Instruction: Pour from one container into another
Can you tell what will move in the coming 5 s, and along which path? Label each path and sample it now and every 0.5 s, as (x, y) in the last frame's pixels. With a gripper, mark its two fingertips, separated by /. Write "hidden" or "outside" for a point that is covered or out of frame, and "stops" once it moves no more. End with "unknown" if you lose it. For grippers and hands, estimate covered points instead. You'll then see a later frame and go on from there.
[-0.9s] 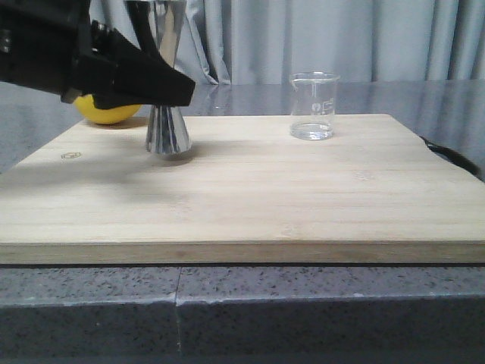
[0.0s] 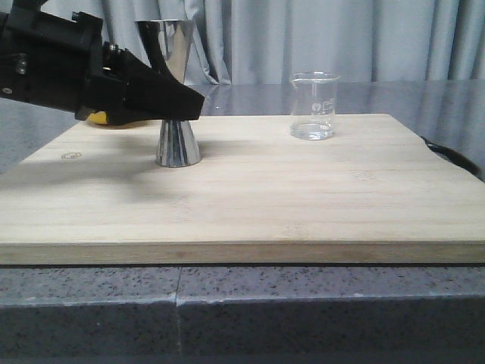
robot's left gripper: (212, 109)/(216, 112) (211, 109)/(217, 112) (206, 108)/(223, 117) (168, 102)/(181, 108) (58, 27)/(66, 32) outside stops

